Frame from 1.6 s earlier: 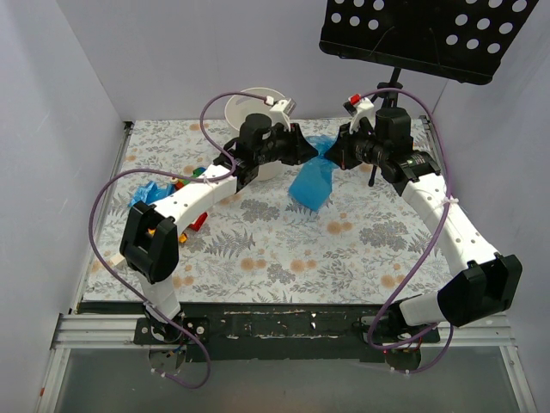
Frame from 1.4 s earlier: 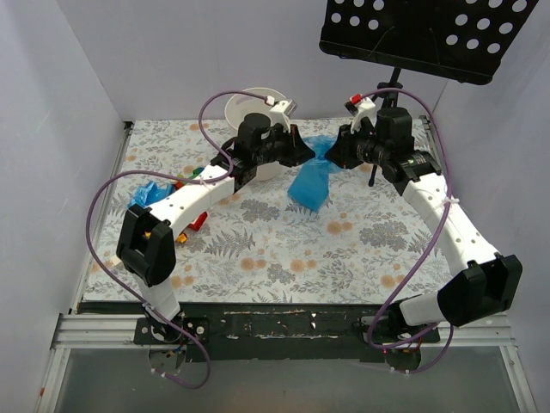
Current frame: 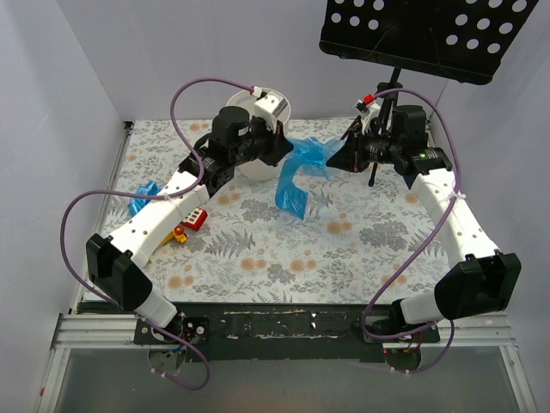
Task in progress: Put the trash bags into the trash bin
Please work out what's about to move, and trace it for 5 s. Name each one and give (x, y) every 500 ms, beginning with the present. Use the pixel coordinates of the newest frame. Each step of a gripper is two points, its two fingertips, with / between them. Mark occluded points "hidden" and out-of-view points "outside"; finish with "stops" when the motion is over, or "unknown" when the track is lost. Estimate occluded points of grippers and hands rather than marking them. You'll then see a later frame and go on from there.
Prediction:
translucent blue trash bag: (302, 170) (296, 160) (290, 150) (285, 150) (286, 146) (286, 165) (282, 184) (282, 190) (282, 190) (280, 194) (281, 186)
robot's left gripper: (293, 146)/(294, 147) (286, 147)/(287, 148) (275, 136)/(276, 137) (272, 132)/(274, 133) (273, 127)/(274, 128) (265, 155)/(282, 176) (286, 143)/(301, 171) (297, 145)/(308, 175) (295, 148)/(300, 174) (296, 170)/(297, 175) (284, 173)/(284, 174)
robot's right gripper: (327, 162)/(328, 161) (352, 149)/(361, 148) (325, 168)/(335, 162) (313, 153)/(320, 150) (304, 142)/(307, 140) (314, 152)/(314, 152) (314, 165)/(314, 165) (309, 170)/(309, 170) (307, 177)/(307, 177) (306, 179)/(306, 179) (314, 173)/(314, 173)

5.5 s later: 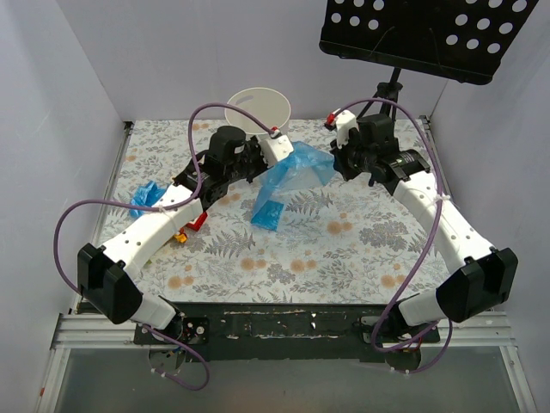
translucent blue trash bag: (290, 178) (296, 179) (282, 184) (280, 181) (283, 170) (290, 158) (290, 159) (302, 158) (298, 170) (297, 179) (293, 175)
robot's left gripper: (266, 156)/(267, 158) (262, 148)/(263, 150) (272, 140)/(273, 142) (275, 135)/(276, 136) (274, 128)/(275, 129) (245, 148)/(274, 164) (276, 151)/(278, 152) (263, 144)/(264, 145) (271, 138)/(272, 139) (279, 144)/(280, 145) (244, 119)/(272, 136)
robot's right gripper: (335, 166)/(335, 166) (338, 171)/(344, 166) (294, 181)/(305, 158) (297, 162)/(299, 159) (291, 164)/(292, 164) (299, 151)/(299, 151) (298, 151)/(298, 151) (335, 153)/(335, 153) (319, 169)/(332, 153) (291, 158)/(297, 146) (295, 154)/(295, 154)

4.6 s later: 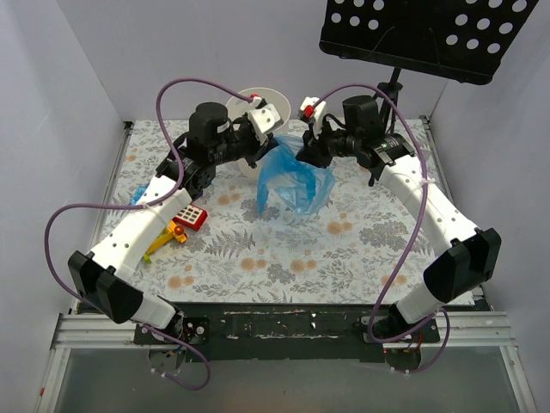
translucent blue trash bag: (295, 178) (293, 174) (290, 170) (290, 166) (295, 161) (310, 159) (321, 170) (324, 170) (323, 167) (322, 174) (318, 178)
robot's left gripper: (279, 141)/(280, 142) (230, 137)/(259, 151) (251, 171)/(273, 178) (267, 166)/(268, 166) (252, 143)/(253, 144) (247, 128)/(270, 141) (263, 177)/(282, 178) (285, 180)/(300, 182) (283, 182)/(303, 174) (311, 176)/(317, 175) (284, 168)/(285, 168)
robot's right gripper: (295, 157)/(296, 155) (294, 150)/(294, 150) (287, 141)/(287, 141) (293, 145)/(293, 145) (333, 148)/(333, 148) (353, 149)/(353, 149) (346, 139)/(346, 139) (338, 130)/(338, 130) (334, 134)/(334, 134) (333, 140)/(333, 140) (363, 167)/(363, 167)

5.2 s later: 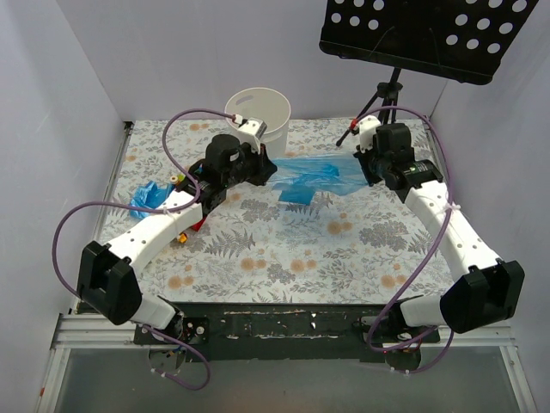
translucent blue trash bag: (316, 176) (317, 165) (317, 153) (317, 141) (296, 179) (278, 182) (278, 169) (281, 164) (281, 168) (283, 173) (286, 180)
robot's left gripper: (275, 167)/(276, 167) (260, 158)/(261, 159) (260, 159)/(260, 161) (255, 144)/(256, 145) (256, 149)/(257, 150) (263, 146)/(264, 146) (264, 134)/(265, 134) (266, 129)/(267, 130) (267, 127)/(269, 128) (262, 126)/(263, 127) (251, 134)/(252, 134)
robot's right gripper: (368, 168)/(368, 168) (377, 164)/(377, 164) (384, 173)/(384, 173) (362, 135)/(388, 116) (345, 159)/(363, 142) (313, 197)/(318, 182) (296, 194)/(304, 174) (292, 184)/(302, 164) (283, 174)/(290, 160) (286, 170)/(286, 170) (319, 206)/(319, 206)

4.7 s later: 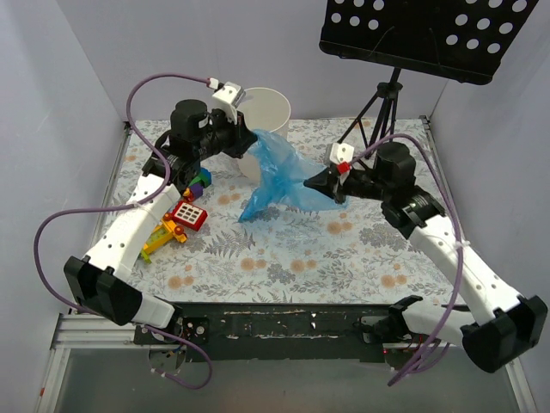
translucent blue trash bag: (286, 179) (286, 181) (286, 182) (273, 194) (275, 195) (293, 205) (313, 197) (319, 185) (325, 179) (330, 178) (326, 181)
robot's left gripper: (256, 136)/(257, 137) (249, 131)/(251, 132) (256, 135)/(257, 136) (260, 144)/(261, 146) (256, 140)/(257, 142) (260, 161)/(277, 185) (282, 166)/(304, 192) (284, 162)/(312, 183) (254, 144)/(286, 160) (296, 161)/(324, 181) (284, 162)/(294, 168)
robot's right gripper: (303, 182)/(303, 182) (328, 222)/(328, 222) (331, 222)/(336, 199) (297, 195)/(306, 169) (298, 169)/(299, 168) (300, 157)/(300, 157) (297, 155)/(297, 155) (311, 139)/(311, 139) (316, 133)/(316, 133) (317, 132)/(317, 132) (331, 138)/(331, 138)

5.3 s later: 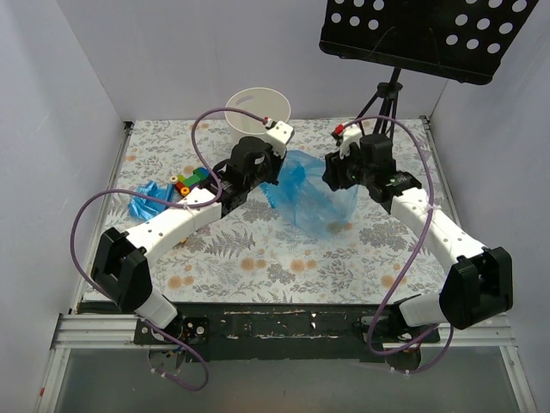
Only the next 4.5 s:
translucent blue trash bag: (311, 193) (302, 195) (303, 191) (312, 182) (319, 177) (324, 176) (318, 179) (311, 201) (305, 231) (303, 266)
robot's left gripper: (282, 161)/(284, 162) (281, 156)/(282, 157) (270, 144)/(294, 163) (255, 186)/(283, 195) (289, 209)/(314, 213) (303, 205)/(319, 206) (295, 191)/(296, 191) (271, 202)/(272, 203) outside (250, 290)/(249, 291)
robot's right gripper: (324, 177)/(337, 170) (318, 188)/(332, 176) (308, 160)/(308, 160) (304, 133)/(304, 133) (303, 132)/(303, 132) (307, 130)/(307, 130) (321, 140)/(321, 140) (338, 195)/(338, 195) (323, 24)/(323, 24) (336, 259)/(336, 259)

